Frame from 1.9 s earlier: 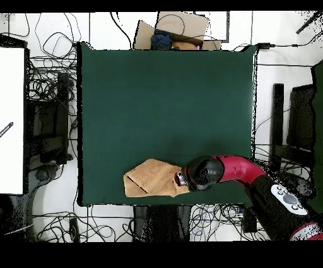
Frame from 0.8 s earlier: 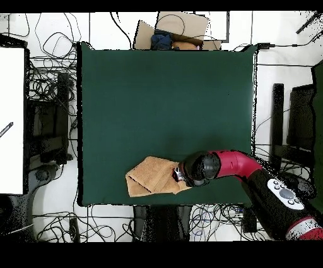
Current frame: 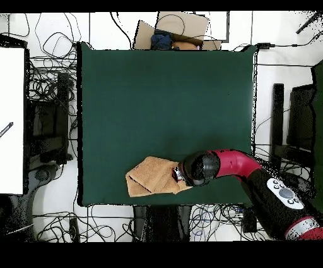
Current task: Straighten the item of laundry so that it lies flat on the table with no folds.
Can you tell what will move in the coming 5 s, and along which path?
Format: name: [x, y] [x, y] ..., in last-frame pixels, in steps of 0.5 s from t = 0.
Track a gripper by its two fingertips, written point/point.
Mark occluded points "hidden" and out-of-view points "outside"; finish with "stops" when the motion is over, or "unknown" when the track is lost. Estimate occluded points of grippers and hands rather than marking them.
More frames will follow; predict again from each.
gripper: [174, 174]/[182, 171] [173, 172]/[181, 169] [173, 161]/[181, 158] [172, 159]/[180, 156] [165, 143]/[173, 139] [149, 133]/[158, 128] [142, 128]/[151, 123] [148, 127]/[157, 123] [150, 126]/[160, 122] [149, 126]/[159, 122] [152, 123]/[162, 119]

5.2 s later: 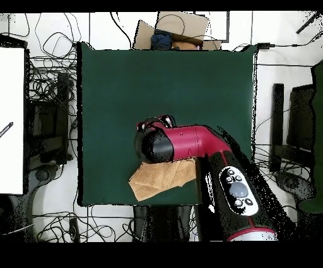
gripper: [151, 120]/[161, 116] [151, 119]/[161, 115] [154, 120]/[164, 117] [155, 131]/[165, 128] [159, 143]/[169, 140] [159, 154]/[170, 152] [155, 163]/[165, 160] [150, 168]/[160, 166] [149, 174]/[159, 172] [149, 181]/[158, 179] [149, 184]/[159, 182]

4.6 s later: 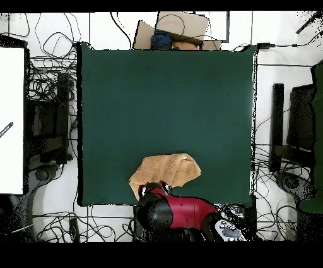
gripper: [149, 182]/[158, 180] [149, 184]/[159, 183] [147, 188]/[157, 186] [146, 190]/[155, 188] [148, 185]/[157, 183] [150, 180]/[159, 179] [149, 173]/[158, 171] [145, 170]/[154, 168] [141, 167]/[151, 165] [140, 165]/[144, 164] [141, 166]/[141, 166]

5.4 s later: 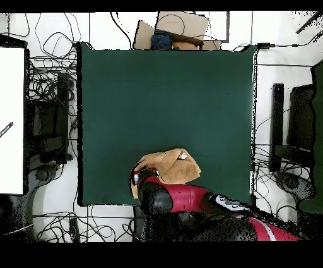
gripper: [141, 166]/[141, 166] [139, 164]/[139, 164] [137, 159]/[137, 159] [137, 155]/[137, 155] [135, 155]/[135, 155] [131, 157]/[131, 157] [125, 165]/[125, 165] [116, 180]/[116, 180] [111, 184]/[111, 184] [112, 186]/[112, 186] [113, 191]/[113, 191]

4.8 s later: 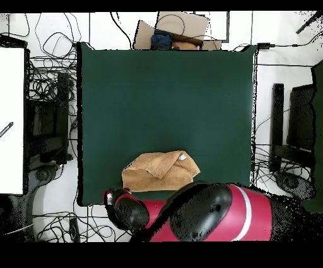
gripper: [112, 189]/[112, 189] [119, 197]/[119, 197] [127, 197]/[127, 197] [129, 196]/[129, 196] [131, 197]/[131, 197] [136, 193]/[136, 193] [143, 183]/[143, 183] [146, 176]/[146, 176] [146, 171]/[146, 171] [147, 169]/[147, 169] [145, 165]/[145, 165]

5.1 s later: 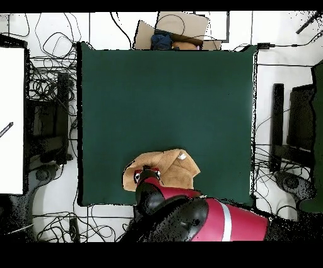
gripper: [145, 165]/[145, 165] [142, 159]/[142, 159] [139, 157]/[139, 157] [136, 158]/[140, 157] [129, 157]/[138, 155] [127, 156]/[137, 153] [126, 157]/[136, 155] [120, 165]/[129, 164] [115, 179]/[124, 179] [113, 181]/[122, 182] [116, 183]/[126, 184]

